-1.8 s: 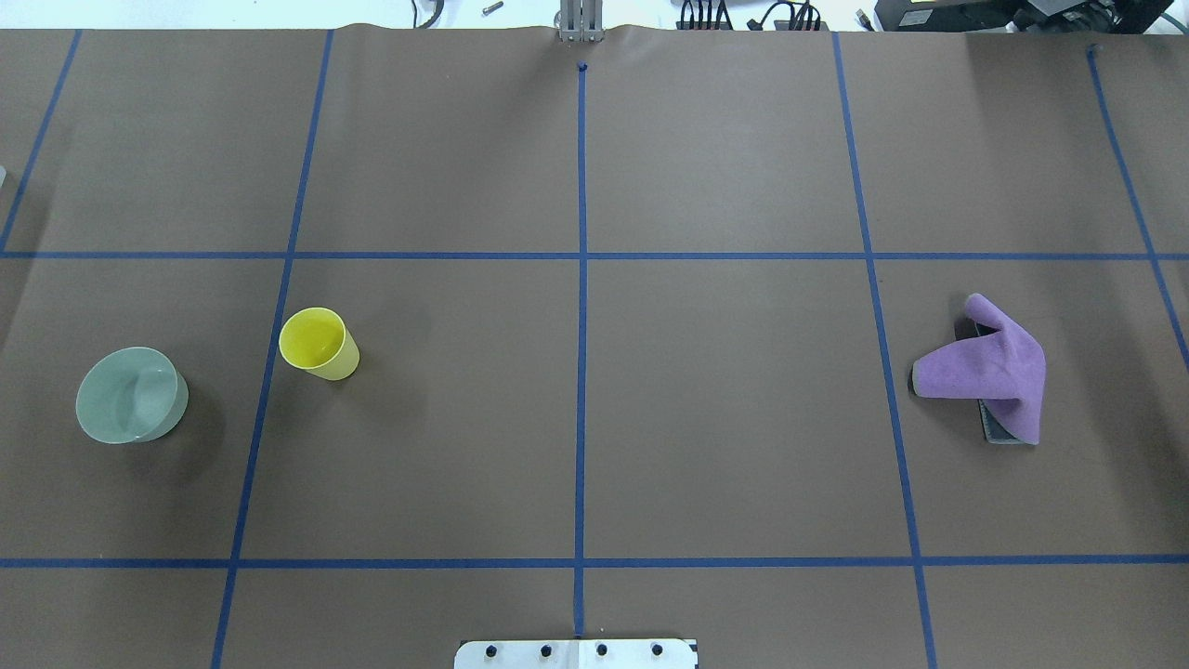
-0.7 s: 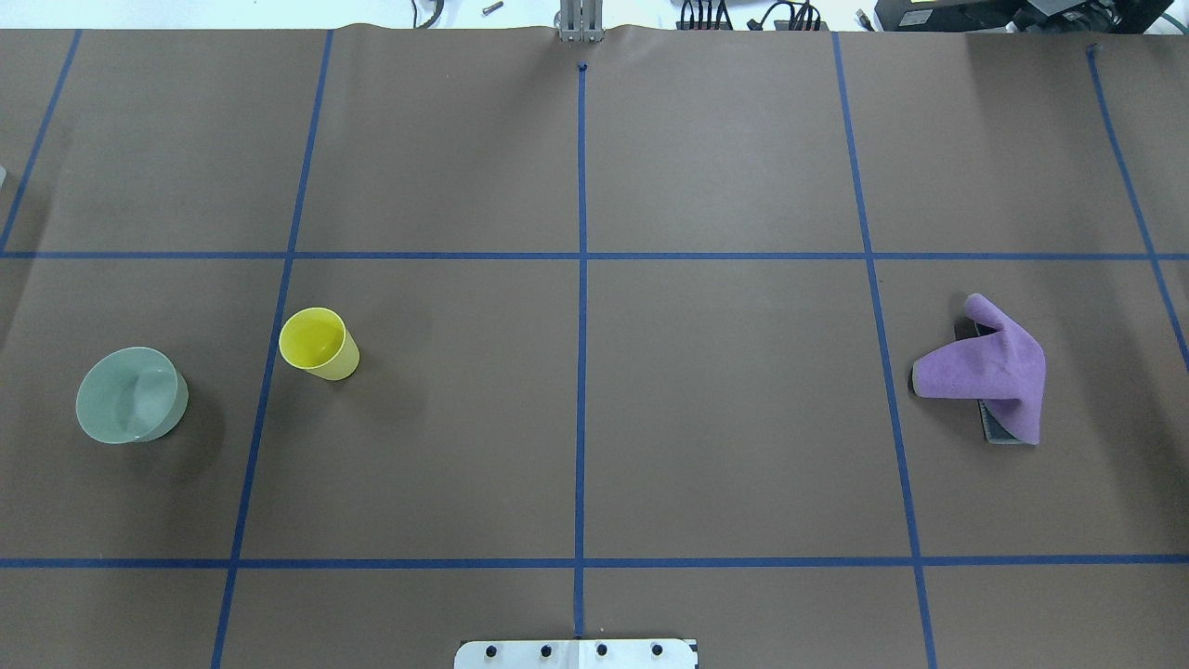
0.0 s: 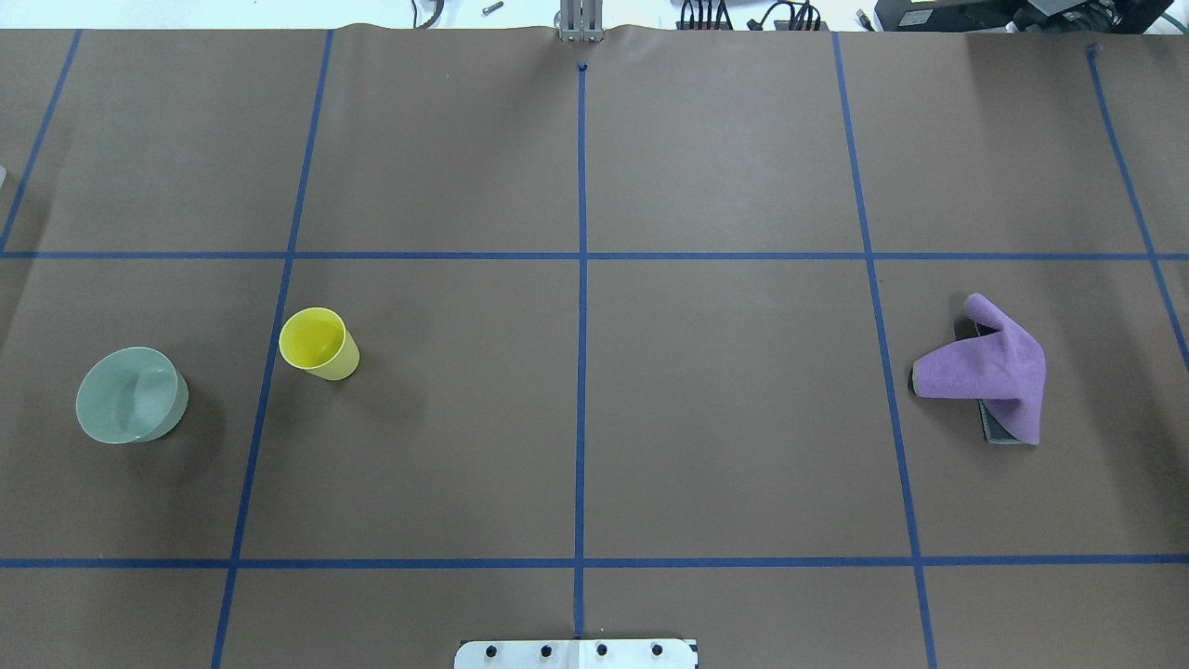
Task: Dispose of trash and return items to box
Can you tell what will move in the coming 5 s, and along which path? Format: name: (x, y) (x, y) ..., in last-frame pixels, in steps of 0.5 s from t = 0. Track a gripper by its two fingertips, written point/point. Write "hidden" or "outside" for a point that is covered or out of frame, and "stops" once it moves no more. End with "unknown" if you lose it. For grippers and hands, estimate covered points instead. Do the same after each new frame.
robot's left gripper: outside outside outside outside outside (20, 314)/(90, 304) (50, 375)/(118, 368) (26, 399)/(94, 393) (61, 382)/(118, 377) (95, 380)/(102, 380) (90, 384)/(92, 384)

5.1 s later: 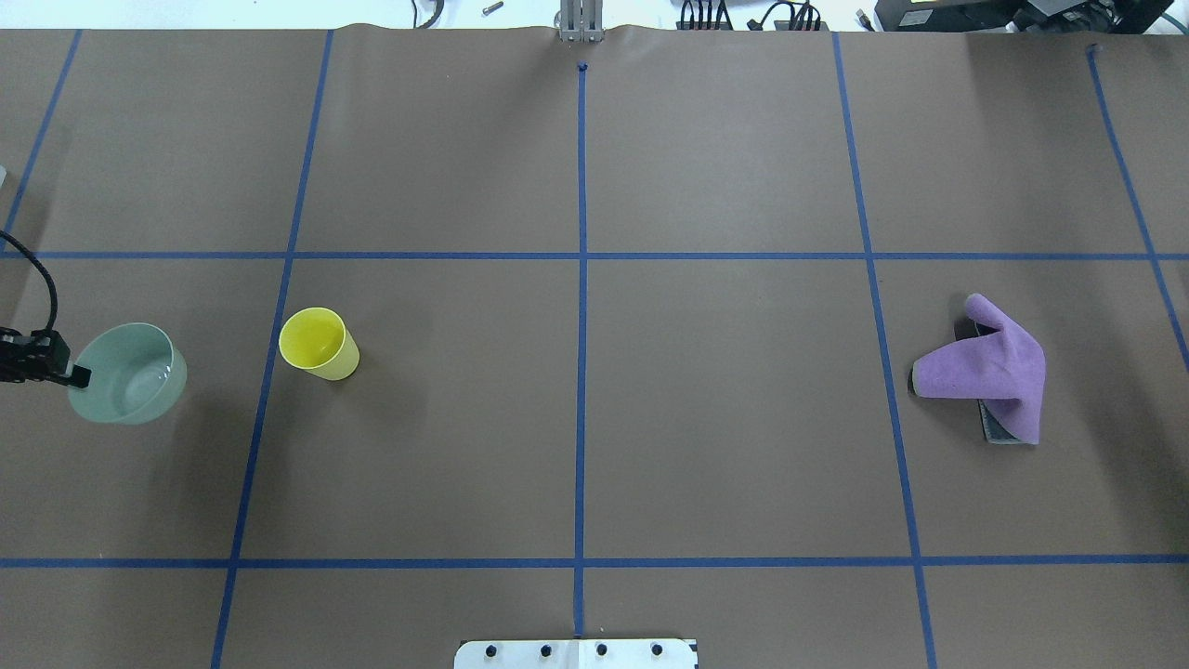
pale green bowl: (126, 374) (50, 284) hidden hidden hidden hidden hidden hidden hidden hidden hidden
robot's left gripper: (82, 379)/(84, 379) outside outside outside outside outside outside outside outside outside outside

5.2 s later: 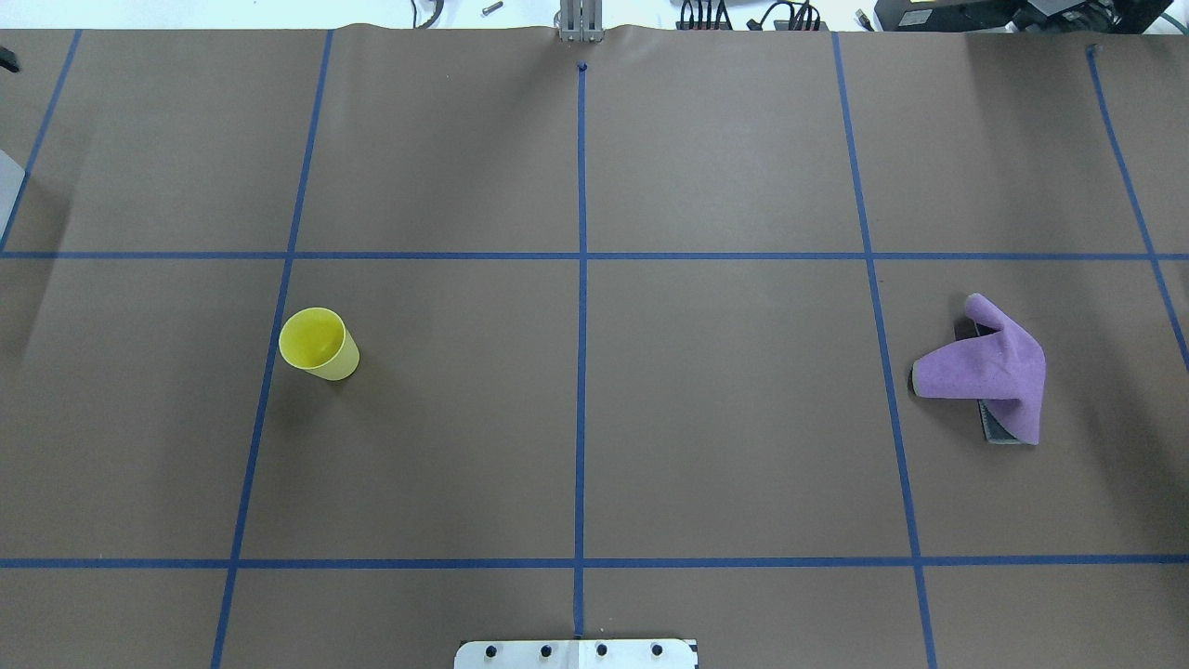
purple cloth: (990, 370) (990, 370) (990, 370) (990, 370) (992, 370) (994, 370) (994, 370) (994, 370) (992, 370) (987, 370) (1001, 322)
robot's left gripper: outside (172, 189)/(242, 151) (200, 197)/(269, 158) (202, 196)/(271, 156) (204, 197)/(273, 159) (220, 225)/(291, 194) (220, 237)/(292, 208) (219, 238)/(290, 209) (220, 237)/(291, 208) (220, 237)/(291, 208) (219, 258)/(290, 231)
robot's right gripper: outside (1129, 258)/outside (989, 325)/(1060, 317) (959, 363)/(1030, 352) (980, 359)/(1029, 350) (1048, 298)/(1048, 298) (1021, 303)/(1038, 302) (972, 332)/(1045, 324) (976, 349)/(1024, 343) (991, 341)/(993, 341) (1023, 299)/(1025, 299)

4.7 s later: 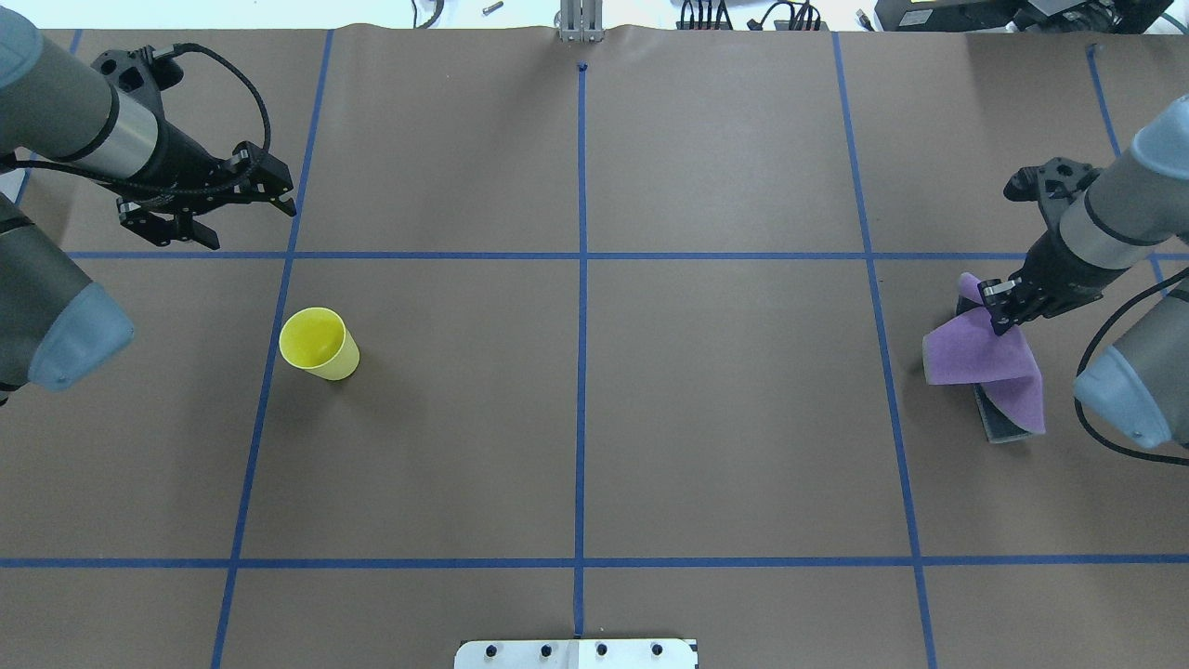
yellow cup: (319, 344) (319, 344) (319, 344) (319, 344) (321, 343) (361, 332) (259, 256) (144, 174) (37, 98) hidden hidden
purple cloth: (988, 357) (1010, 308) (1043, 277) (1057, 265) (1069, 254) (1097, 241) hidden hidden hidden hidden hidden
robot's left gripper: (218, 238)/(289, 210) (226, 278)/(296, 254) (219, 322)/(287, 303) (235, 344)/(300, 327) (265, 351)/(306, 341) (331, 340)/(333, 340) (308, 294)/(310, 293) (185, 192)/(187, 192) outside outside outside
robot's right gripper: (999, 328)/(1001, 327) (1040, 282)/(1043, 282) (1071, 255)/(1073, 255) (1088, 241)/(1091, 242) (1101, 233)/(1104, 233) (1131, 219)/(1134, 219) outside outside outside outside outside

